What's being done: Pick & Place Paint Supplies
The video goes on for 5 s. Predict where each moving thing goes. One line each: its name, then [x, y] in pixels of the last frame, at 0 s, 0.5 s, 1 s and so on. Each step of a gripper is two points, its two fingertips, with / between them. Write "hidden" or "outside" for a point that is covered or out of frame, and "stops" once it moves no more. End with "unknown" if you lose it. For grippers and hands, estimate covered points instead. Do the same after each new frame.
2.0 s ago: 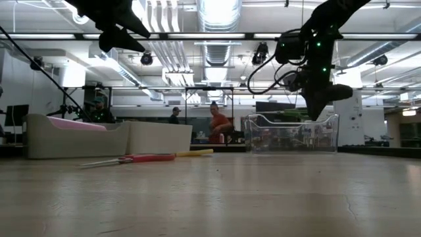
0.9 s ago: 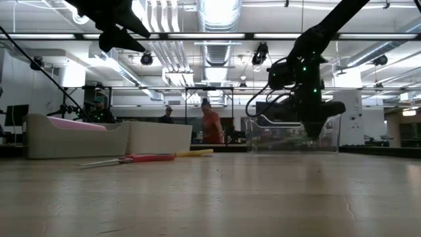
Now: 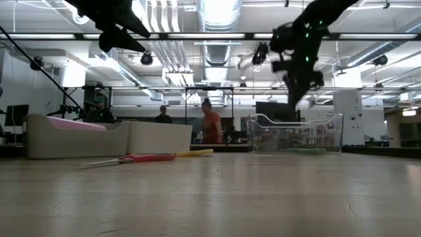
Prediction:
robot's left gripper: [145, 51]/[149, 37] [145, 51]/[149, 37] [145, 51]/[149, 37] [145, 51]/[149, 37] [145, 51]/[149, 37] [145, 51]/[149, 37] [146, 49]/[151, 36] [146, 48]/[153, 30] [172, 51]/[177, 32] [186, 78]/[197, 65] [197, 100]/[209, 88]
robot's right gripper: [292, 109]/[290, 109] [271, 63]/[271, 65] [296, 56]/[297, 59] [310, 56]/[310, 61] stops

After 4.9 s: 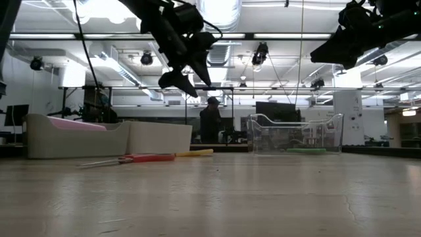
yellow-handled scissors: [187, 153] [187, 153] [187, 153] [187, 153] [187, 153] [187, 153] [187, 153] [187, 154] [187, 154] [188, 145] [193, 121]
robot's left gripper: [196, 97]/[208, 85] [197, 104]/[210, 93] [191, 117]/[204, 107] [200, 122]/[213, 111] [207, 141]/[222, 132] [204, 141]/[219, 135] [205, 158]/[220, 152] [208, 158]/[215, 155] [211, 158]/[212, 157] [210, 154]/[212, 153] [215, 132]/[217, 131]

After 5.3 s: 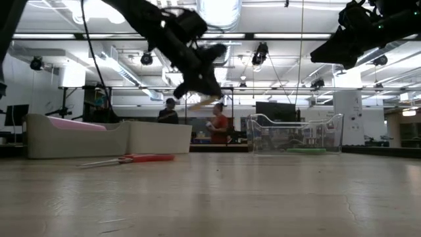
yellow-handled scissors: [196, 107] [211, 71] [230, 53] [248, 60] [262, 76] [269, 97] [267, 112] [266, 113] [287, 139] [305, 150] [305, 150]
robot's left gripper: [220, 100]/[221, 98] [231, 46]/[232, 45] [241, 28]/[242, 27] [269, 39]/[270, 37] [281, 44]/[282, 42] [289, 72]/[290, 71] [288, 92]/[290, 92] [286, 94]/[289, 92] [285, 95]/[291, 90] [263, 66]/[268, 60] [207, 72]/[215, 68]

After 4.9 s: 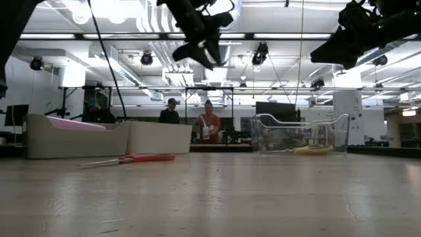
red-handled scissors: [136, 159] [136, 159] [136, 159] [136, 159] [136, 159] [139, 160] [142, 151] [153, 129] [202, 80] [246, 48] [262, 74]
robot's left gripper: [214, 70]/[222, 65] [184, 95]/[193, 92] [165, 137]/[176, 136] [162, 151]/[174, 150] [160, 164]/[172, 162] [163, 164]/[168, 164] [166, 164]/[168, 163] [172, 128]/[174, 127] [217, 49]/[218, 47] [234, 42]/[234, 40] [252, 58]/[253, 57]

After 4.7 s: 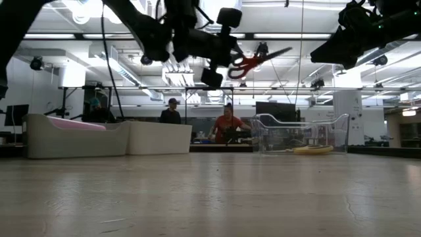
red-handled scissors: [254, 62] [268, 83] [272, 94] [272, 99] [279, 109] [282, 115] [279, 117] [276, 120] [277, 129] [279, 145] [282, 149]
robot's left gripper: [240, 52]/[241, 50] [259, 69]/[260, 67] [260, 84]/[261, 83] [261, 85]/[262, 84] [270, 93]/[271, 92] [270, 104]/[271, 102] [263, 104]/[264, 102] [261, 108]/[263, 105] [261, 108]/[263, 105] [260, 108]/[264, 102] [261, 97]/[265, 91]

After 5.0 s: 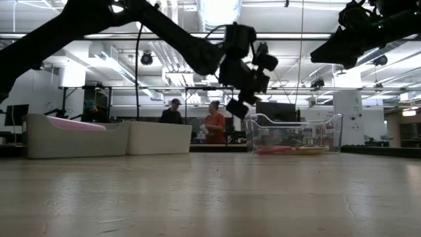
robot's left gripper: [261, 97]/[265, 91] [251, 64]/[258, 59] [245, 31]/[246, 30] outside outside outside outside [89, 1]/[88, 1] [94, 28]/[94, 28] [93, 50]/[93, 49] [93, 50]/[93, 50]

